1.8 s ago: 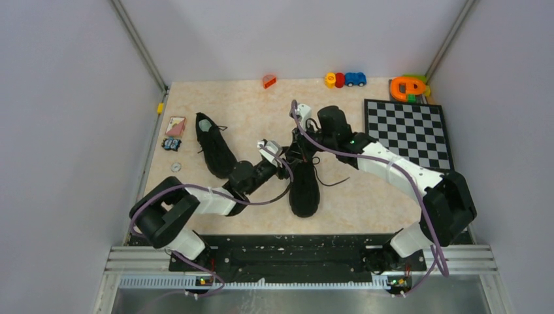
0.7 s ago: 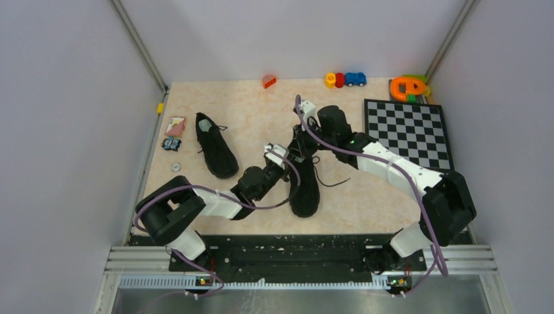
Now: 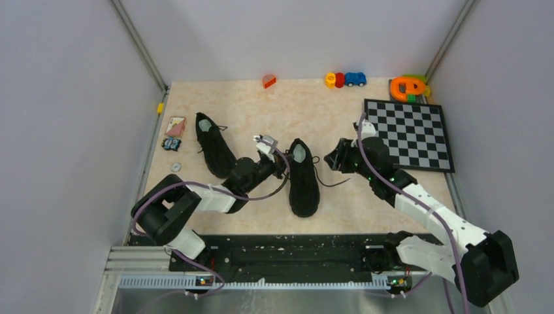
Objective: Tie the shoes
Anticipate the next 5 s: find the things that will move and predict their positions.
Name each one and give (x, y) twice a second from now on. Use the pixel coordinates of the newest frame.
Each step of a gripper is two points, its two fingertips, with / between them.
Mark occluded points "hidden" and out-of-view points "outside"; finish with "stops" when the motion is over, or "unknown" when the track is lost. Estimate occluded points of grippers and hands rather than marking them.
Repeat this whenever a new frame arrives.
black shoelace: (319, 173) (319, 173) (318, 173) (322, 166) (325, 154) (317, 155) (313, 157) (312, 158) (314, 155) stops
robot's right gripper: (326, 157)/(335, 157) (324, 177)/(332, 175) (315, 172)/(319, 171) (322, 161)/(322, 161) (344, 143)/(357, 145) (326, 146)/(332, 157) (321, 146)/(323, 159) (317, 146)/(317, 146) (323, 132)/(323, 132) (329, 134)/(336, 142) (317, 152)/(323, 160)

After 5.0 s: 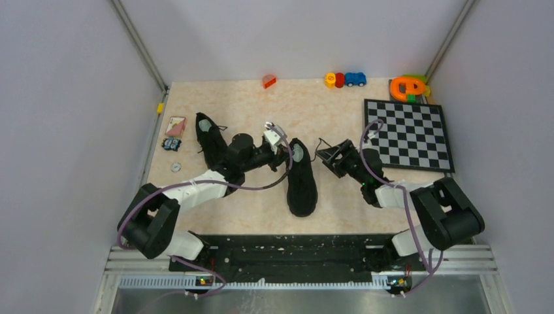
robot's right gripper: (317, 152)/(323, 160) (313, 146)/(316, 152) (314, 140)/(314, 140) (307, 135)/(309, 136) (303, 140)/(305, 141) (299, 146)/(300, 147) stops

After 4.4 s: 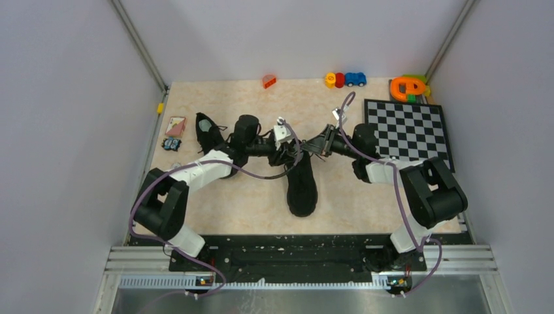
robot's right gripper: (300, 146)/(300, 146) (300, 146)/(300, 146) (297, 146)/(300, 147) (296, 136)/(300, 138) (303, 144)/(307, 147) (306, 153)/(309, 156) (307, 147)/(309, 148) (300, 144)/(303, 145) (298, 148)/(300, 149) stops

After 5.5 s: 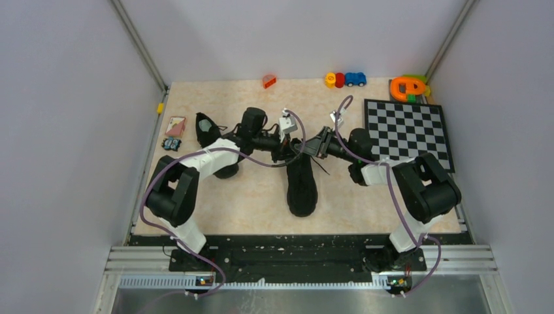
robot's left gripper: (300, 156)/(300, 156) (297, 155)/(298, 157) (284, 149)/(291, 163) (254, 135)/(274, 138) (279, 131)/(289, 128) (291, 142)/(298, 138) (299, 145)/(305, 139) (304, 144)/(307, 141) (298, 140)/(298, 140) (289, 144)/(289, 144) (285, 147)/(285, 147)

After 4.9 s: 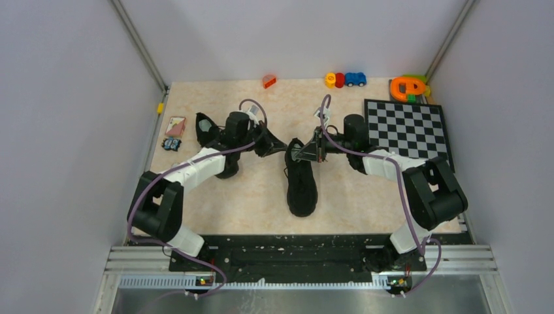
robot's left gripper: (286, 145)/(286, 145) (286, 150)/(286, 150) (289, 149)/(289, 149) (287, 151)/(287, 151) (287, 154)/(287, 154) (289, 157)/(289, 157) (287, 158)/(287, 158) (289, 160)/(289, 160) (286, 159)/(286, 159) (291, 160)/(291, 160) (299, 164)/(299, 164)

